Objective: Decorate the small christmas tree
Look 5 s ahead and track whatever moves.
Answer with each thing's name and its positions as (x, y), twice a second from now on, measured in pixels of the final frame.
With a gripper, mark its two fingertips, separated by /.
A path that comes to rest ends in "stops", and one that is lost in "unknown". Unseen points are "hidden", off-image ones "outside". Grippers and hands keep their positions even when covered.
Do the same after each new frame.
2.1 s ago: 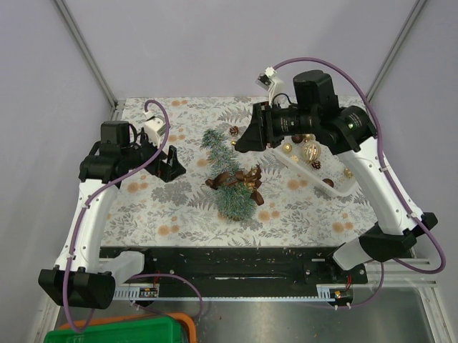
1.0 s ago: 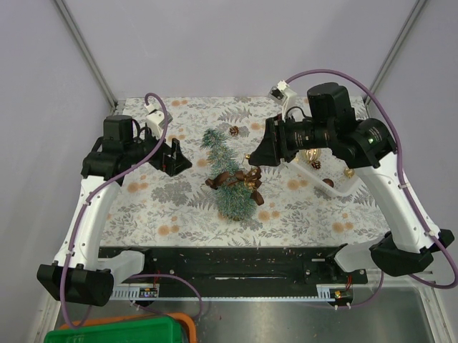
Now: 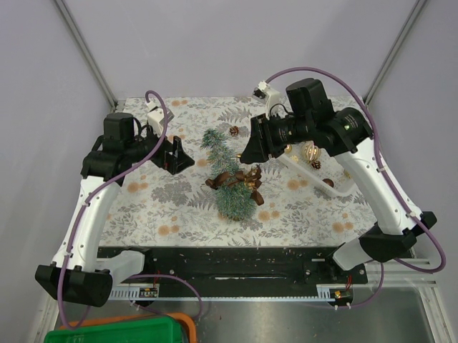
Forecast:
large ribbed gold ornament: (311, 152) (311, 152) (311, 152) (311, 152) (311, 152) (311, 152) (311, 152) (311, 152) (311, 152) (311, 152) (341, 156)
robot's right gripper: (241, 160)/(248, 155) (236, 160)/(243, 156) (236, 158)/(244, 153) (239, 158)/(247, 152) (243, 160)/(251, 154) (246, 160)/(255, 155) (246, 161)/(254, 155) (245, 159)/(258, 151) (262, 134)/(277, 128) (296, 131)/(309, 133) (341, 151)/(353, 161)

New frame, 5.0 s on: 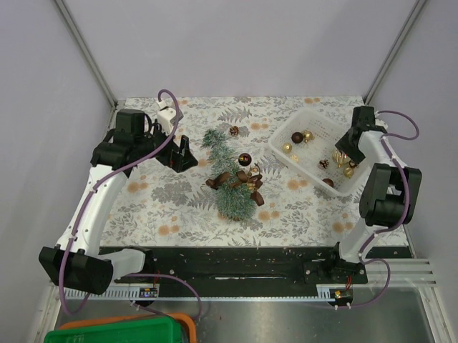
small pine cone: (323, 164) (323, 163) (322, 163) (315, 161) (314, 159) (310, 158) (292, 162) (282, 173) (280, 194) (273, 207) (268, 203)
robot's left gripper: (180, 149)/(198, 162) (180, 153)/(197, 166) (180, 153)/(197, 166) (180, 153)/(197, 167) (180, 152)/(197, 166) (179, 152)/(196, 166) (179, 152)/(196, 166) (181, 152)/(197, 166) (183, 154)/(199, 167) (194, 151)/(208, 160) (209, 151)/(222, 160)
robot's right gripper: (341, 151)/(353, 161) (346, 147)/(357, 157) (318, 149)/(331, 158) (313, 156)/(327, 164) (311, 158)/(323, 164) (314, 147)/(323, 152) (299, 134)/(306, 139) (278, 163)/(282, 166) (280, 191)/(284, 192) (263, 207)/(268, 208) (248, 212)/(255, 211)

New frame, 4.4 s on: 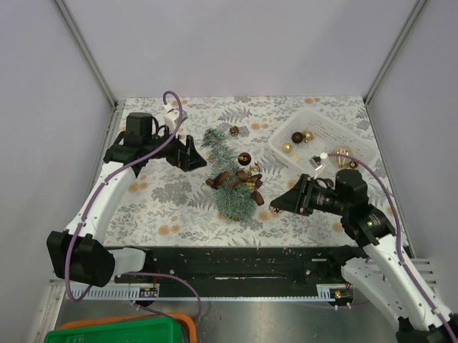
small frosted christmas tree: (228, 177) (227, 179) (226, 181) (225, 184) (223, 182) stops
shiny dark brown bauble: (244, 159) (243, 161) (241, 164) (240, 166) (236, 162) (233, 160) stops
small pine cone: (275, 208) (269, 204) (263, 201) (258, 197) (255, 197) (255, 199) (255, 201) (255, 204) (254, 206) (253, 204) (254, 201)
robot's left gripper: (192, 153)/(207, 162) (206, 149)/(219, 158) (214, 157)/(224, 166) (213, 166)/(223, 176) (208, 167)/(221, 177) (206, 167)/(220, 177) (205, 170)/(219, 179) stops
robot's right gripper: (271, 203)/(275, 204) (249, 213)/(254, 212) (252, 196)/(259, 198) (252, 192)/(258, 193) (249, 192)/(255, 194) (251, 194)/(257, 196) (254, 196)/(259, 198) (250, 198)/(256, 200) (251, 201)/(257, 203) (250, 196)/(255, 197) (250, 196)/(256, 196)

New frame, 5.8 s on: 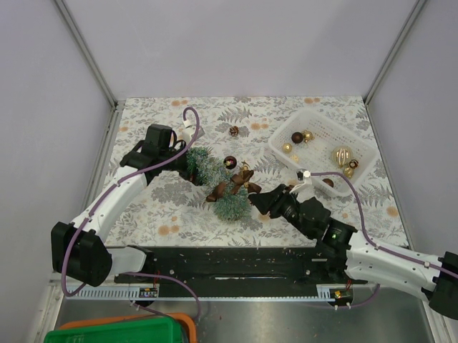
small pine cone: (253, 200) (253, 200) (253, 213) (255, 231) (266, 248) (271, 252) stops
small gold bauble: (308, 136) (308, 136) (308, 136) (308, 136) (308, 136) hidden hidden (308, 136) (309, 137) (308, 140) (296, 146)
robot's left gripper: (204, 171)/(218, 181) (204, 171)/(218, 181) (204, 170)/(218, 179) (204, 170)/(218, 179) (203, 170)/(217, 180) (200, 163)/(214, 171) (195, 161)/(210, 168) (195, 163)/(209, 170) stops
robot's right gripper: (250, 195)/(256, 195) (249, 195)/(256, 195) (249, 195)/(256, 195) (249, 195)/(257, 195) (259, 209)/(269, 210) (275, 191)/(291, 194) (304, 116)/(317, 123) (302, 130)/(313, 136) (303, 138)/(311, 141) (307, 141)/(316, 145) (300, 139)/(307, 144)

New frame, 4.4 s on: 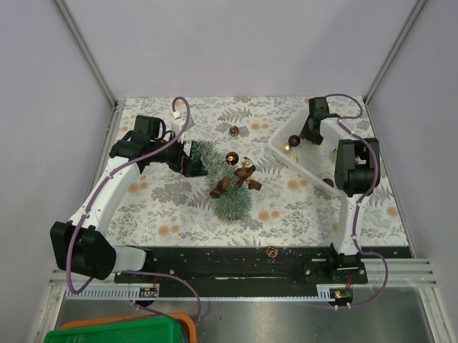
small gold bauble: (310, 139) (298, 145) (287, 151) (274, 153) (248, 130) (222, 129) (225, 133) (223, 133) (221, 136) (224, 136) (229, 134)
robot's left gripper: (194, 164)/(208, 172) (194, 164)/(208, 173) (194, 164)/(208, 173) (193, 164)/(207, 173) (183, 158)/(197, 164) (178, 154)/(192, 161) (175, 147)/(188, 156) (176, 144)/(188, 152) (178, 142)/(189, 151) stops
robot's right gripper: (306, 139)/(314, 142) (303, 135)/(311, 140) (295, 160)/(300, 163) (269, 158)/(274, 160) (240, 132)/(245, 132) (218, 137)/(224, 135) (220, 142)/(226, 139) (219, 141)/(225, 139) (216, 145)/(222, 142) (216, 144)/(222, 141) (224, 141)/(230, 136)

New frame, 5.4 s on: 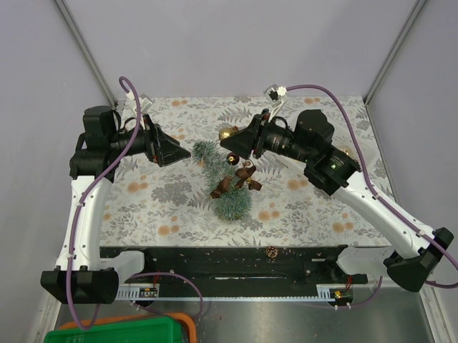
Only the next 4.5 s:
small gold bauble: (226, 134) (224, 129) (218, 131) (227, 137) (228, 143) (230, 153) stops
robot's left gripper: (180, 143)/(190, 152) (180, 143)/(190, 152) (180, 143)/(190, 152) (180, 143)/(190, 152) (180, 143)/(190, 152) (180, 143)/(190, 152) (180, 143)/(191, 153) (179, 144)/(190, 153) (174, 148)/(188, 156) (168, 159)/(184, 166)
robot's right gripper: (221, 142)/(227, 137) (218, 137)/(224, 132) (214, 139)/(219, 135) (222, 144)/(228, 140) (225, 144)/(231, 139) (225, 148)/(233, 142) (253, 131)/(267, 127) (279, 119)/(295, 120) (293, 138)/(307, 143) (290, 144)/(303, 149)

